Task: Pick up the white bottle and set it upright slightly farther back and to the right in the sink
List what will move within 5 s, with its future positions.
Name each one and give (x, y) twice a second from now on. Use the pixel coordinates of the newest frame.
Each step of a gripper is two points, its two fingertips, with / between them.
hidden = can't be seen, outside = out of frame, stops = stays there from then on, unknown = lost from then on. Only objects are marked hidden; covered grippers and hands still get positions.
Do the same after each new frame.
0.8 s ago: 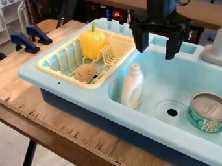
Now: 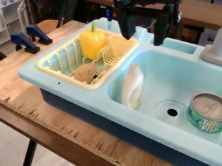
white detergent bottle: (133, 89) (133, 89) (133, 89) (139, 78) (146, 67) (153, 58) (150, 65) (151, 68) (152, 70) stops
black robot gripper: (128, 39)/(157, 45) (118, 62)/(147, 70) (119, 77)/(145, 85) (127, 65)/(152, 73) (136, 54)/(158, 61) (144, 45)/(164, 50) (142, 54)/(161, 59) (142, 54)/(166, 58) (143, 46)/(171, 51) (142, 29)/(174, 36) (139, 26)/(170, 33)

